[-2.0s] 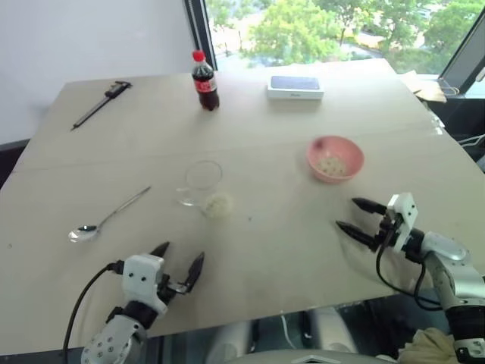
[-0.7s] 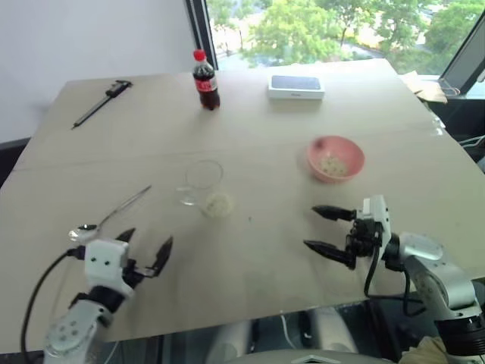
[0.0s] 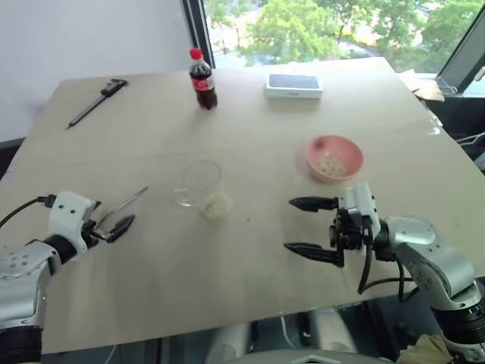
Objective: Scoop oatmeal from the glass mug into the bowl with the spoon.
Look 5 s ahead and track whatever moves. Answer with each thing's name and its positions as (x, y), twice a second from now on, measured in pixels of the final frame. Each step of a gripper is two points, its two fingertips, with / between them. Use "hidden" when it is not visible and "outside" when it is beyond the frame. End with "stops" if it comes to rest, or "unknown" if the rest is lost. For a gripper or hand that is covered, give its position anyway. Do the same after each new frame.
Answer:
metal spoon: (106, 218) (105, 218) (102, 220) (109, 134) (191, 77) (228, 86) (234, 93) (235, 95) (258, 89) (282, 83) (291, 75)
glass mug: (207, 190) (202, 190) (200, 192) (202, 189) (202, 190) (196, 193) stops
left gripper: (101, 202)/(135, 215) (108, 206)/(128, 216) (107, 214)/(113, 217) (112, 130)/(116, 134) (195, 71)/(199, 77) (229, 82)/(233, 89) (234, 89)/(238, 96) (231, 97)/(235, 103) (192, 147)/(205, 156) (154, 197)/(174, 208) (161, 186)/(182, 198)
right gripper: (283, 244)/(289, 202) (284, 238)/(290, 197) (285, 228)/(294, 189) (280, 174)/(293, 145) (243, 95)/(268, 85) (233, 61)/(250, 63) (234, 68)/(247, 68) (240, 72)/(246, 71) (267, 67)/(272, 65) (293, 61)/(297, 60) (303, 53)/(307, 53)

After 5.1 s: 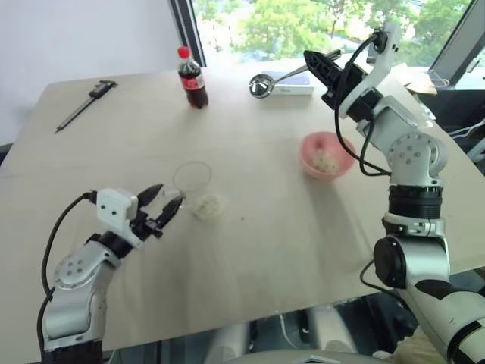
metal spoon: (292, 74) (294, 74) (275, 86) (254, 112) (258, 128) (256, 146) (263, 146) (277, 134) (286, 129) (293, 127) (298, 126)
glass mug: (196, 190) (196, 191) (205, 182) (227, 153) (238, 147) (242, 149) (245, 156) (246, 157) (253, 156) stops
left gripper: (163, 184)/(183, 196) (174, 184)/(180, 191) (192, 158)/(196, 164) (214, 129)/(217, 135) (227, 122)/(229, 128) (234, 121)/(236, 127) (237, 127)/(239, 132) (236, 128)/(239, 133) (239, 130)/(243, 136) stops
right gripper: (304, 52)/(308, 52) (306, 51)/(310, 50) (285, 60)/(289, 57) (257, 88)/(261, 83) (255, 113)/(259, 107) (251, 133)/(255, 129) (267, 127)/(271, 125) (285, 113)/(289, 110) (297, 112)/(302, 109) (307, 113)/(311, 110) (312, 112)/(316, 109)

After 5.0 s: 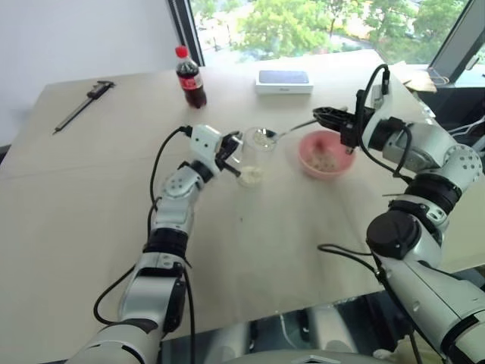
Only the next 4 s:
metal spoon: (298, 126) (328, 109) (354, 121) (350, 125) (329, 128) (281, 125) (261, 136) (251, 155) (249, 159)
glass mug: (253, 156) (249, 158) (244, 161) (236, 161) stops
left gripper: (239, 131)/(242, 136) (234, 134)/(238, 139) (228, 139)/(231, 145) (220, 141)/(224, 146) (220, 140)/(224, 147) (220, 141)/(224, 147) (221, 142)/(225, 148) (222, 143)/(226, 149) (212, 148)/(224, 156)
right gripper: (312, 112)/(316, 109) (351, 98)/(353, 94) (370, 111)/(372, 106) (355, 109)/(359, 106) (329, 113)/(333, 108) (287, 103)/(291, 99) (270, 101)/(276, 97) (268, 89)/(279, 85) (271, 82)/(283, 78)

